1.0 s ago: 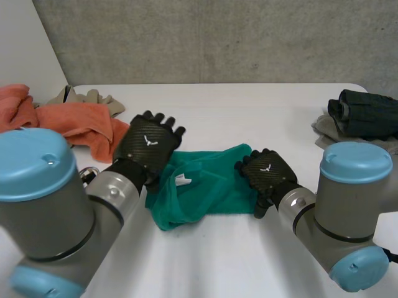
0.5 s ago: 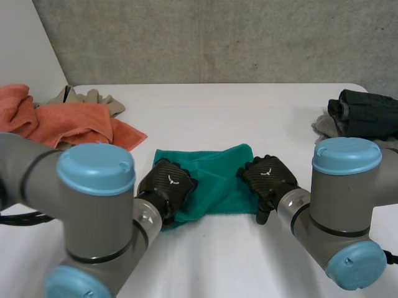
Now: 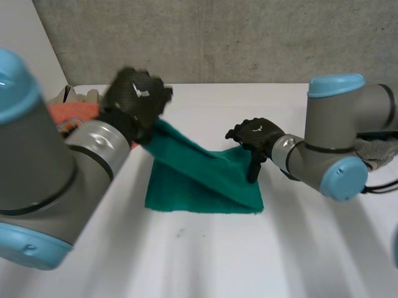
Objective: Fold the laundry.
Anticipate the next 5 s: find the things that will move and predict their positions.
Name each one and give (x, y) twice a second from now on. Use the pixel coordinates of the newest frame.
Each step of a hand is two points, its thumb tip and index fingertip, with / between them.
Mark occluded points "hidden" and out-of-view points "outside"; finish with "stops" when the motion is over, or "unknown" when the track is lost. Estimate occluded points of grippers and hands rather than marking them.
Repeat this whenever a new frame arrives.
green towel: (196, 177) (189, 88) (215, 149) (215, 163) (215, 163) (215, 163) (215, 163) (215, 163) (215, 163) (214, 163) (211, 162)
left robot hand: (147, 139)/(168, 99) outside (103, 137)/(102, 118) (116, 170)/(129, 117) (142, 181)/(164, 145) (148, 166)/(165, 137) (162, 181)/(180, 145) (158, 178)/(177, 143) (161, 173)/(179, 138) (147, 162)/(165, 133) (131, 167)/(153, 132)
right robot hand: (251, 180)/(227, 137) (275, 74)/(262, 50) (250, 188)/(235, 171) (281, 176)/(259, 137) (299, 211)/(274, 175) (298, 215)/(275, 178) (297, 217)/(274, 179) (298, 217)/(275, 179) (299, 217)/(275, 178) (295, 211)/(275, 176) (277, 191)/(265, 173)

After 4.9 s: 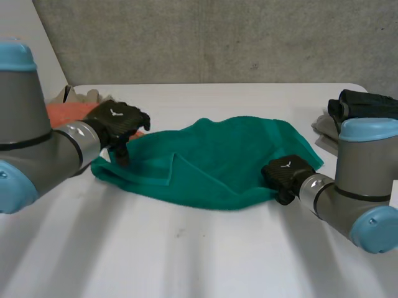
green towel: (213, 163) (203, 162) (205, 106) (205, 124) (200, 161) (197, 159) (203, 169) (221, 196) (205, 50) (187, 95) (216, 197)
left robot hand: (124, 165)/(147, 127) (160, 177)/(177, 149) (137, 81)/(145, 66) (117, 116)/(123, 94) (108, 185)/(118, 153) (92, 167)/(102, 142) (79, 170)/(89, 154) (67, 222)/(80, 210) outside (76, 94)/(85, 78) (65, 236)/(84, 219)
right robot hand: (280, 200)/(266, 181) (267, 154)/(258, 142) (279, 83)/(272, 70) (276, 148)/(261, 125) (269, 210)/(251, 185) (282, 212)/(266, 183) (313, 224)/(295, 194) (361, 241)/(336, 225) outside (314, 110)/(305, 99) (376, 240)/(352, 227)

